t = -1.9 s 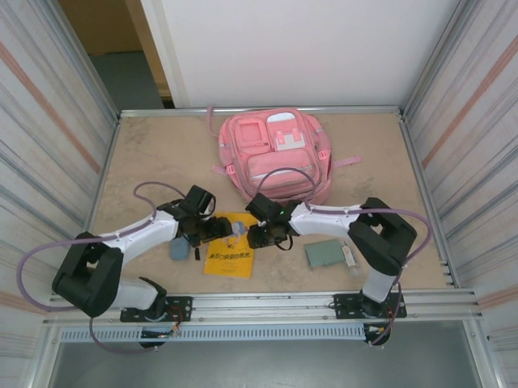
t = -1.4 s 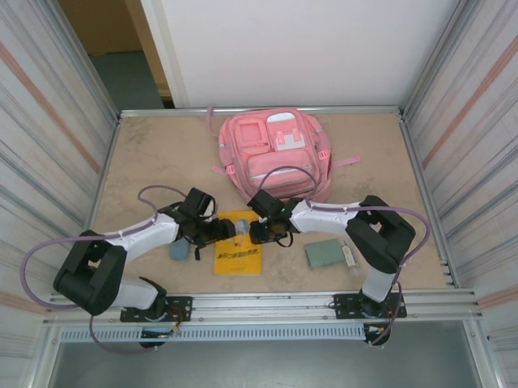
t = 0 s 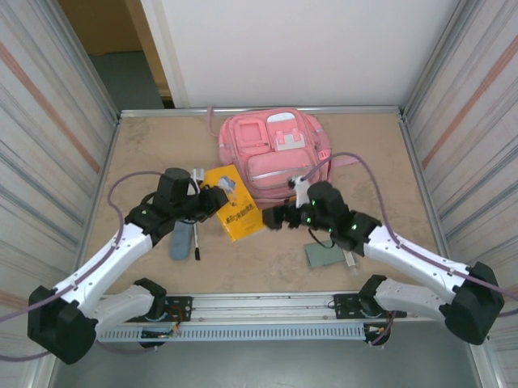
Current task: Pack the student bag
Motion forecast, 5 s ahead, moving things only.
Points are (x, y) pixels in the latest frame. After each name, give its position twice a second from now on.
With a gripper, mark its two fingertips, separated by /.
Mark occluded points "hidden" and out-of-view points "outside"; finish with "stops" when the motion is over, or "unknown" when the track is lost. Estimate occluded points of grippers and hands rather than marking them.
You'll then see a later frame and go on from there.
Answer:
yellow book: (235, 202) (254, 184) (272, 166) (289, 165) (303, 175) (317, 185) (289, 211) (287, 209) (293, 188) (296, 171) (294, 164)
robot's left gripper: (227, 201)/(229, 198) (224, 182)/(225, 179) (226, 187)/(230, 176) (247, 192)/(263, 186) (257, 186)/(272, 179) (260, 170)/(261, 170) (249, 143)/(249, 142) (248, 137)/(248, 137) (256, 140)/(256, 140) (255, 157)/(255, 157) (245, 158)/(269, 161)
robot's right gripper: (261, 214)/(283, 205) (247, 194)/(258, 210) (253, 184)/(254, 186) (347, 153)/(349, 155) (346, 177)/(347, 179) (337, 188)/(339, 190) (304, 211)/(305, 213) (298, 214)/(299, 216) (306, 185)/(307, 187) (304, 171)/(305, 173) (300, 164)/(301, 167)

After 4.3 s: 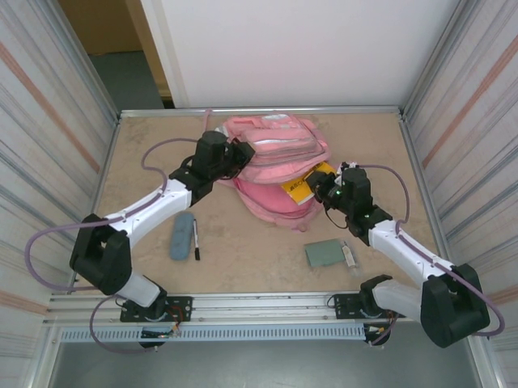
yellow book: (296, 174) (294, 167) (293, 162) (290, 162) (288, 163) (286, 163) (285, 162) (284, 161) (283, 161) hidden hidden
robot's left gripper: (254, 149)/(254, 149) (255, 164)/(265, 158) (265, 166)/(285, 191) (259, 161)/(264, 169) (266, 150)/(266, 150) (272, 137)/(272, 137) (271, 138)/(271, 138) (277, 145)/(277, 145) (281, 147)/(281, 147) (281, 151)/(281, 151) (276, 146)/(276, 146)
robot's right gripper: (306, 177)/(307, 180) (302, 163)/(303, 166) (299, 165)/(300, 167) (299, 166)/(300, 168) (303, 175)/(304, 178) (285, 170)/(286, 172) (286, 168)/(286, 171) (293, 168)/(294, 171) (282, 167)/(283, 171) (275, 159)/(278, 171) (278, 166)/(285, 183)

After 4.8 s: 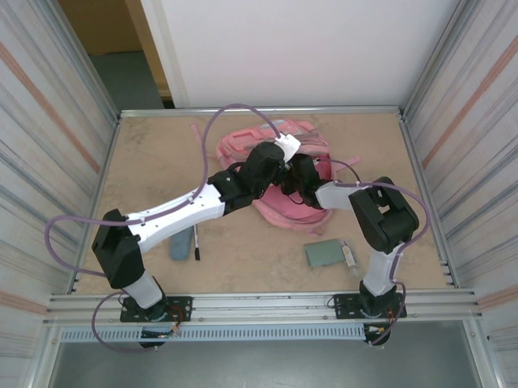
pink backpack: (278, 171) (276, 169) (273, 167) (271, 166) (271, 166) (269, 167) (256, 169) (250, 166) (247, 163) (248, 160) (250, 158)
robot's left gripper: (279, 149)/(279, 149) (269, 152)/(270, 152) (259, 184)/(265, 189) (210, 178)/(232, 182) (215, 175)/(233, 168) (232, 176)/(237, 174) (230, 205)/(240, 200) (208, 206)/(225, 197) (222, 195)/(223, 194) (219, 204)/(235, 195) (206, 190)/(223, 179)
robot's right gripper: (274, 162)/(279, 179) (293, 173)/(303, 189) (317, 183)/(334, 195) (298, 180)/(318, 185) (288, 192)/(308, 195) (293, 195)/(312, 198) (288, 167)/(304, 171) (265, 189)/(281, 186) (274, 212)/(290, 209) (289, 188)/(305, 187) (270, 212)/(286, 207)

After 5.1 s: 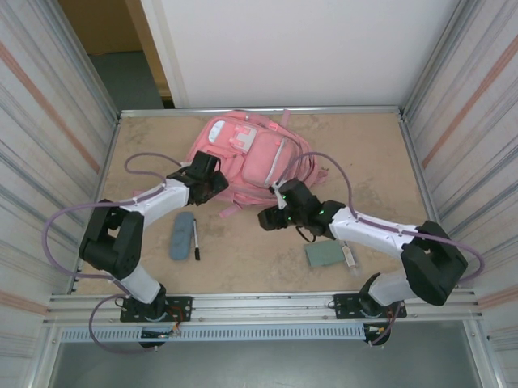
pink backpack: (251, 158) (251, 158) (252, 158) (255, 159) (255, 159) (255, 160) (259, 164) (262, 167) (247, 167) (240, 170) (241, 166)
robot's left gripper: (205, 193)/(221, 182) (210, 194)/(216, 188) (214, 190)/(214, 190) (220, 193)/(220, 193) (219, 195)/(219, 195) (211, 193)/(211, 193) (201, 184)/(201, 184) (197, 196)/(214, 184) (221, 217)/(240, 205) (223, 208)/(223, 208) (224, 199)/(224, 199)
robot's right gripper: (262, 218)/(277, 212) (240, 222)/(252, 216) (233, 220)/(246, 215) (238, 210)/(249, 207) (242, 205)/(242, 205) (267, 211)/(267, 211) (279, 211)/(279, 211) (282, 214)/(282, 214) (258, 220)/(258, 220) (240, 227)/(240, 227) (253, 216)/(253, 216)

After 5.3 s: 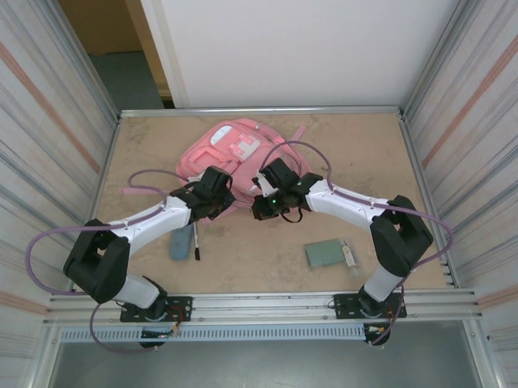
pink backpack: (242, 163) (244, 167) (243, 170) (242, 171) (245, 171) (246, 169) (248, 170) (255, 171) (256, 172) (254, 173) (251, 173)
robot's left gripper: (225, 198)/(225, 198) (230, 207)/(230, 207) (226, 208)/(226, 208) (222, 206)/(222, 205) (221, 203)/(221, 203) (225, 193)/(226, 193) (228, 200)/(228, 200) (233, 204)/(234, 204) (236, 204)/(236, 204) (234, 205)/(234, 205) (229, 208)/(229, 207)
robot's right gripper: (256, 215)/(256, 215) (245, 225)/(245, 225) (248, 234)/(255, 232) (266, 231)/(273, 214) (268, 208)/(268, 208) (267, 194)/(267, 193) (255, 238)/(261, 223) (237, 231)/(252, 226) (243, 214)/(255, 215) (254, 218)/(254, 218) (279, 225)/(279, 225)

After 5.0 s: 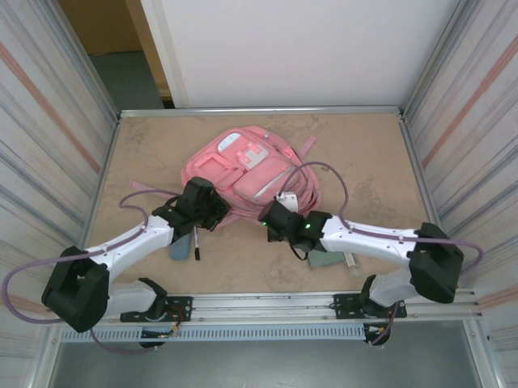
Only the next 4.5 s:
pink backpack: (251, 173) (246, 171) (248, 162) (248, 162) (248, 161) (248, 161) (247, 161) (246, 162) stops
robot's left gripper: (229, 208)/(229, 207) (217, 198)/(217, 198) (209, 184)/(216, 177) (216, 223)/(230, 210) (231, 210)/(242, 199) (237, 194)/(237, 193) (242, 189)/(242, 188) (237, 188)/(238, 188) stops
robot's right gripper: (278, 226)/(278, 226) (286, 223)/(286, 223) (267, 236)/(276, 234) (264, 218)/(274, 213) (263, 215)/(272, 209) (259, 214)/(269, 207) (259, 206)/(269, 200) (261, 202)/(264, 200) (253, 206)/(259, 202) (267, 214)/(277, 208)

